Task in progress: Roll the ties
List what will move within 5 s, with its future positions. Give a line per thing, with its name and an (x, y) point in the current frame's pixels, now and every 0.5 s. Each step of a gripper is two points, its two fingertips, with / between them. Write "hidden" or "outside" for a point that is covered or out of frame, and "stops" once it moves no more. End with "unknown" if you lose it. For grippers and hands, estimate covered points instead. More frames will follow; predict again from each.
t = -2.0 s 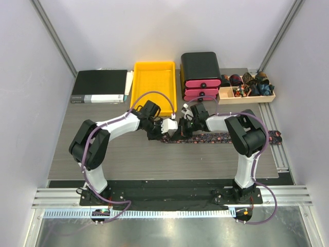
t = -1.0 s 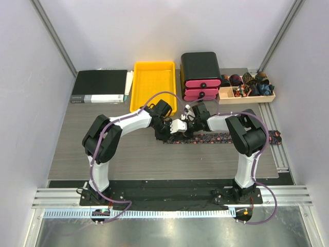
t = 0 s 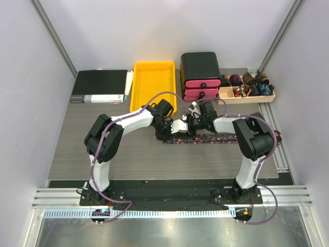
robot's left gripper: (166, 138)/(166, 141) (166, 137)/(166, 141) (159, 134)/(159, 142) (163, 137)/(163, 144) (167, 136)/(168, 140) (174, 137)/(174, 140) (173, 139)/(173, 142) (173, 139)/(172, 143) (172, 139)/(172, 143) (166, 137)/(167, 146) (170, 138)/(170, 142)
robot's right gripper: (173, 134)/(176, 136) (174, 139)/(175, 140) (176, 140)/(177, 140) (176, 140)/(176, 140) (176, 140)/(176, 140) (176, 140)/(176, 140) (179, 138)/(183, 141) (177, 137)/(181, 140) (175, 139)/(176, 140) stops

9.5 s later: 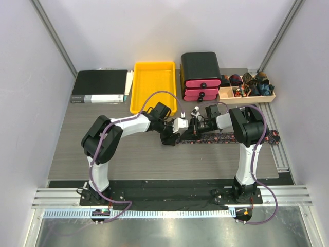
robot's left gripper: (175, 137)/(176, 145) (176, 138)/(176, 142) (180, 138)/(181, 142) (181, 140)/(181, 143) (181, 141)/(182, 144) (174, 141)/(174, 143) (170, 142)/(170, 144) (170, 142)/(171, 144) (170, 142)/(171, 144) (167, 140)/(169, 148) (165, 134)/(167, 146)
robot's right gripper: (182, 139)/(182, 140) (181, 140)/(181, 140) (181, 140)/(181, 140) (182, 139)/(184, 141) (191, 140)/(193, 142) (186, 141)/(188, 142) (181, 137)/(182, 139) (174, 138)/(175, 140) (173, 139)/(174, 140) (175, 139)/(175, 139) (177, 140)/(177, 140)

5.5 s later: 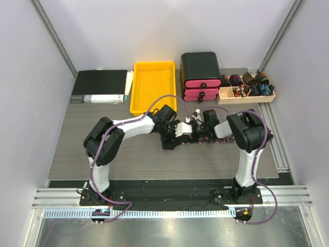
robot's left gripper: (173, 136)/(174, 149) (174, 140)/(174, 143) (171, 138)/(171, 147) (167, 138)/(168, 148) (171, 139)/(172, 146) (173, 140)/(174, 144) (172, 140)/(173, 144) (172, 140)/(173, 143) (166, 138)/(168, 147) (172, 140)/(173, 146) (180, 138)/(181, 144)

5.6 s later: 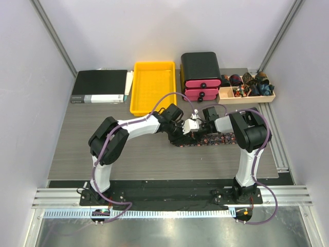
robot's left gripper: (181, 140)/(182, 145) (181, 141)/(181, 145) (181, 141)/(181, 145) (179, 140)/(180, 145) (178, 140)/(179, 145) (177, 139)/(178, 145) (169, 140)/(171, 149) (173, 135)/(176, 147) (179, 138)/(181, 147) (178, 140)/(179, 143) (176, 139)/(177, 143)
robot's right gripper: (179, 143)/(180, 143) (181, 141)/(183, 142) (187, 135)/(189, 137) (181, 138)/(183, 141) (178, 138)/(180, 141) (180, 140)/(180, 140) (182, 141)/(182, 142) (183, 142)/(183, 142) (183, 142)/(183, 142) (185, 141)/(186, 142) (186, 137)/(189, 141)

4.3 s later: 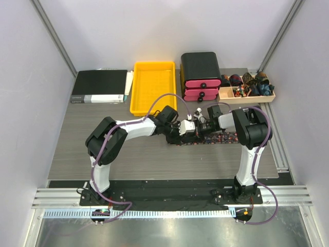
robot's left gripper: (179, 140)/(180, 143) (177, 139)/(177, 143) (176, 140)/(176, 143) (175, 140)/(176, 143) (164, 138)/(168, 148) (175, 137)/(179, 147) (176, 138)/(178, 143) (175, 137)/(176, 142) (175, 137)/(176, 142) (164, 129)/(169, 144) (169, 123)/(172, 140)

